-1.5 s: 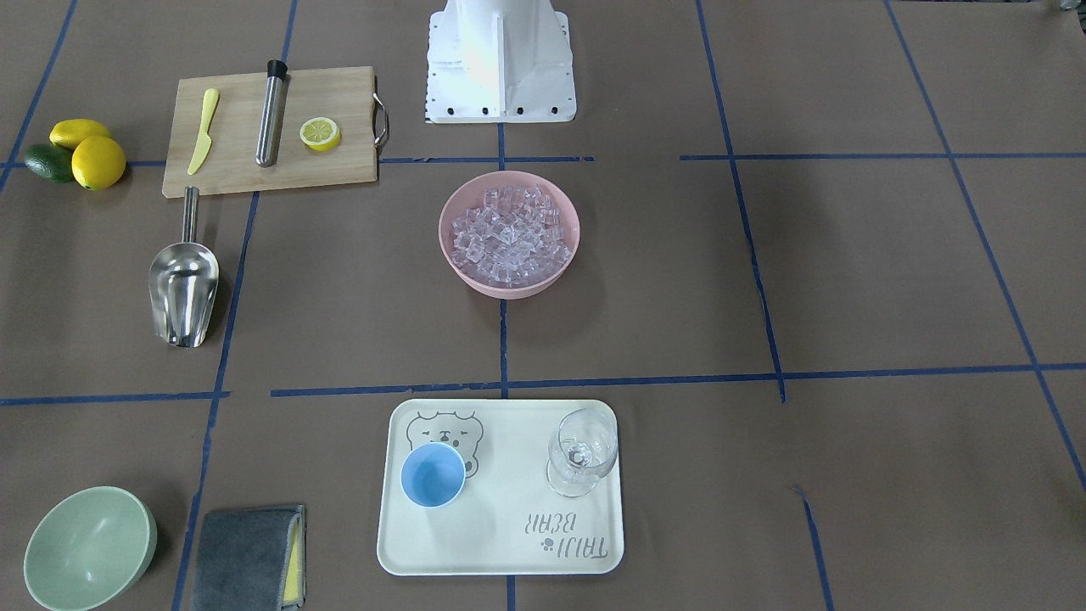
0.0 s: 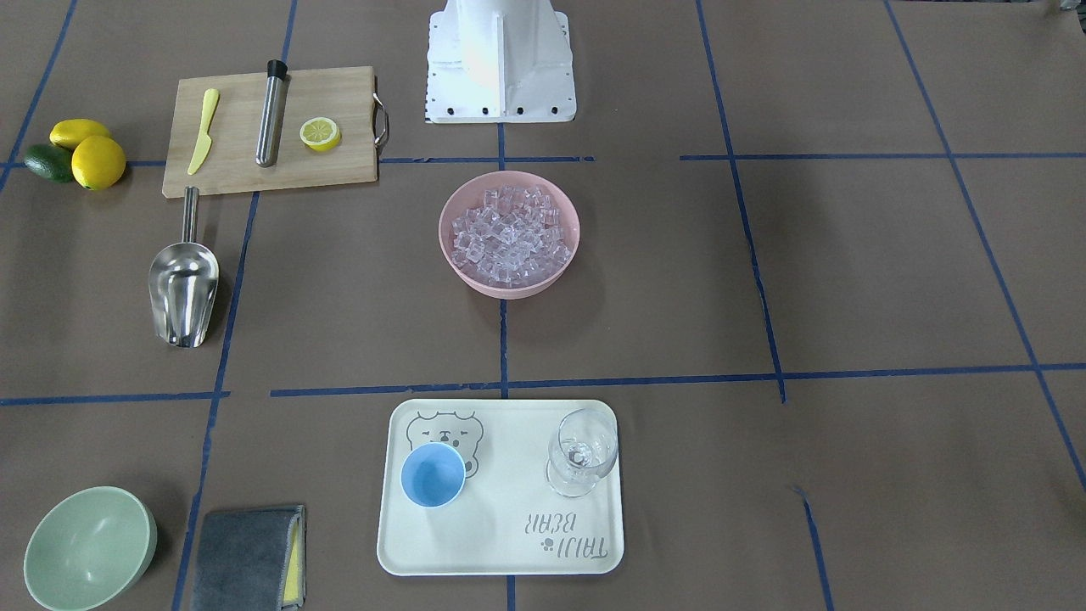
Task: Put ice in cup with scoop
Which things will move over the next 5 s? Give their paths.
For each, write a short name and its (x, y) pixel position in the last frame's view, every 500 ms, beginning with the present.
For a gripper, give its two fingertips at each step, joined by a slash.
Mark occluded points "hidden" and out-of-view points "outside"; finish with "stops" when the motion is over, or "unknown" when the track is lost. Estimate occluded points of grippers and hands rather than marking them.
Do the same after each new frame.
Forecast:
robot's left gripper: outside outside outside outside outside outside/(1083, 227) (1026, 279)/(964, 233) (869, 279)/(829, 222) (737, 287)/(712, 229) (703, 293)/(680, 237) (680, 295)/(661, 238)
robot's right gripper: outside outside outside outside outside outside (20, 264)/outside (95, 238)/(28, 250) (162, 213)/(99, 221) (211, 208)/(150, 215) (225, 215)/(166, 220)

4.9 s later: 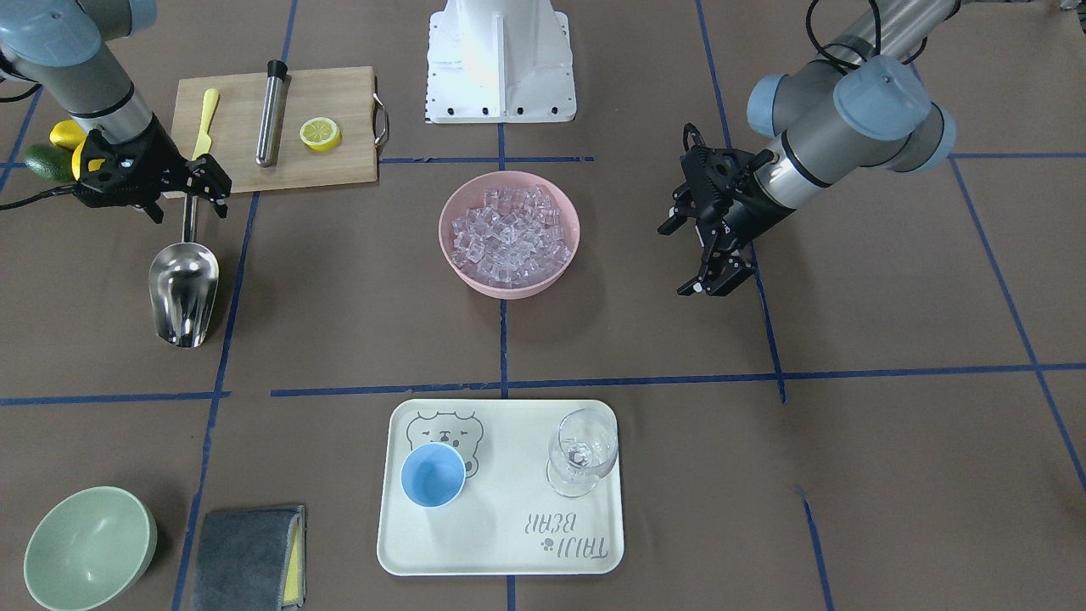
metal scoop: (185, 282) (185, 282) (185, 282) (185, 282) (191, 275) (197, 268) (200, 259) (222, 251) (287, 239) (361, 221) (394, 196)
robot's left gripper: (683, 295)/(663, 239) (676, 294)/(657, 238) (674, 292)/(655, 236) (674, 291)/(656, 235) (676, 290)/(658, 234) (676, 290)/(658, 234) (653, 291)/(639, 236) (618, 287)/(608, 235) (599, 281)/(590, 230) stops
robot's right gripper: (223, 214)/(164, 219) (228, 218)/(173, 221) (221, 226)/(170, 227) (223, 225)/(178, 227) (215, 227)/(190, 228) (209, 223)/(195, 225) (212, 204)/(198, 207) (207, 193)/(193, 198) (275, 189)/(261, 196) (339, 164)/(325, 171) (341, 142)/(329, 152)

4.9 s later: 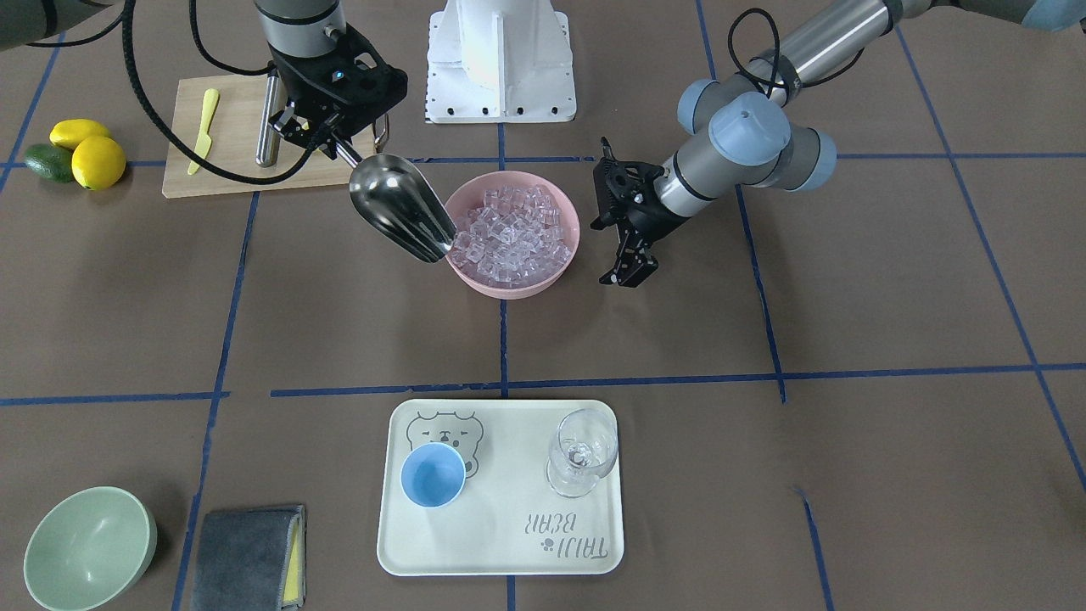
metal scoop: (392, 197) (403, 192) (413, 187) (424, 182) (432, 183) (437, 184) (441, 186) (446, 189) (456, 199) (461, 210) (450, 220)
robot's right gripper: (344, 145)/(332, 155) (335, 138)/(326, 149) (346, 137)/(338, 148) (371, 135)/(364, 147) (383, 139)/(378, 152) (390, 143)/(385, 156) (396, 141)/(392, 153) (401, 143)/(396, 156) (415, 158)/(409, 170) (410, 173)/(404, 184) (394, 185)/(388, 196)

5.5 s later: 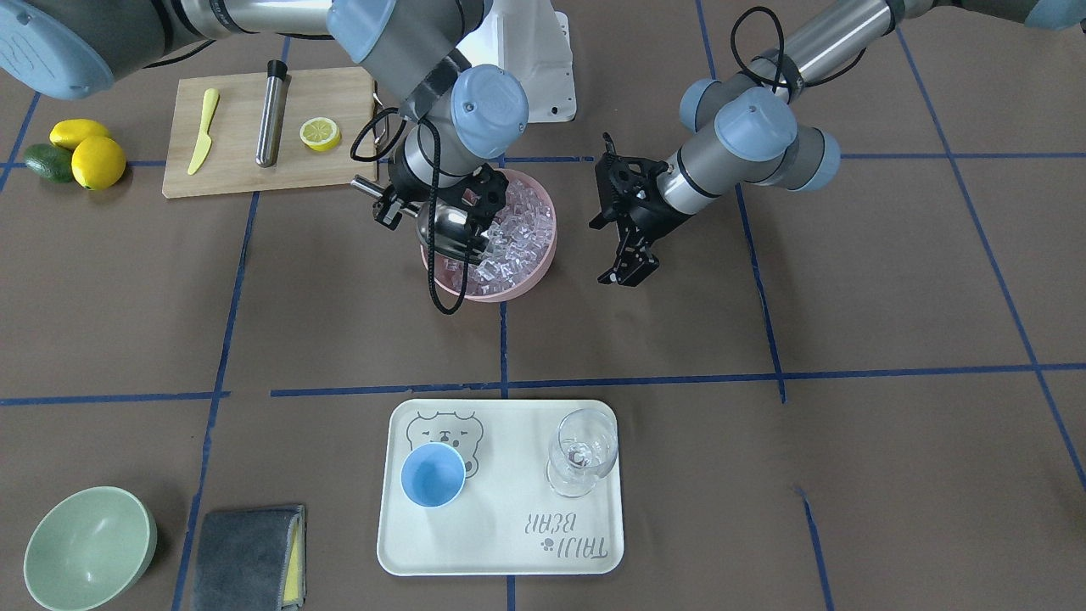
metal scoop: (441, 229) (439, 232) (437, 234) (434, 237) (440, 237) (449, 237) (459, 236) (461, 230) (460, 223) (435, 236) (416, 296)
portion of clear ice cubes: (485, 248) (484, 249) (483, 250) (478, 251) (478, 250) (481, 247) (483, 245) (481, 239) (478, 232) (454, 249) (435, 312)
robot's right gripper: (386, 196)/(380, 207) (392, 203)/(387, 215) (390, 209)/(384, 221) (386, 211)/(380, 223) (395, 215)/(389, 226) (403, 214)/(397, 225) (402, 211)/(396, 223) (405, 205)/(399, 216) (406, 196)/(400, 207) (375, 201)/(366, 213) (329, 227)/(316, 238)

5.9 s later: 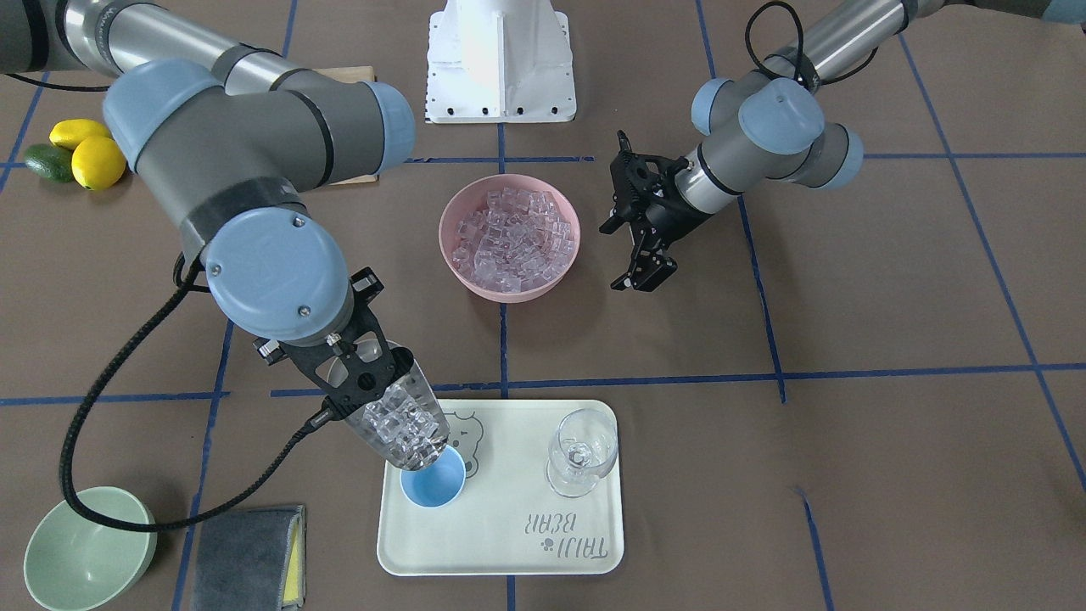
metal scoop: (383, 401) (388, 429) (385, 445) (371, 441) (358, 437) (357, 438) (358, 440) (355, 437) (351, 434) stops
portion of clear ice cubes: (402, 421) (406, 448) (408, 466) (405, 470) (402, 473) (403, 472) (404, 470) (419, 472) (433, 473) stops
robot's right gripper: (338, 323)/(323, 333) (334, 345)/(319, 356) (326, 357)/(311, 369) (308, 359)/(294, 372) (294, 358)/(279, 371) (285, 362)/(272, 376) (287, 364)/(274, 378) (279, 367)/(267, 383) (280, 368)/(267, 384) (269, 372)/(258, 389) (260, 376)/(251, 393)

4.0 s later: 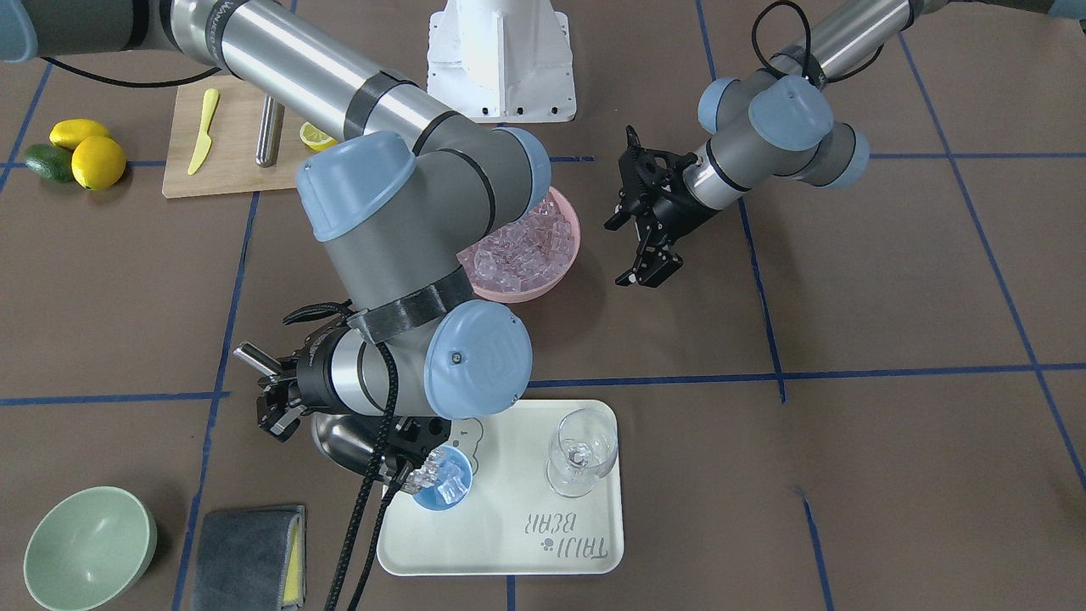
metal scoop: (351, 434) (348, 434) (344, 434) (341, 434) (296, 430) (250, 422) (201, 381) (151, 340) (123, 311) (136, 303) (150, 295)
robot's right gripper: (280, 368)/(268, 384) (270, 372)/(259, 388) (261, 375)/(252, 393) (249, 381)/(240, 399) (210, 367)/(199, 385) (149, 345)/(133, 359) (91, 277)/(72, 286) (112, 247)/(94, 252) (145, 251)/(128, 252) (180, 248)/(166, 247) (193, 237)/(178, 236)

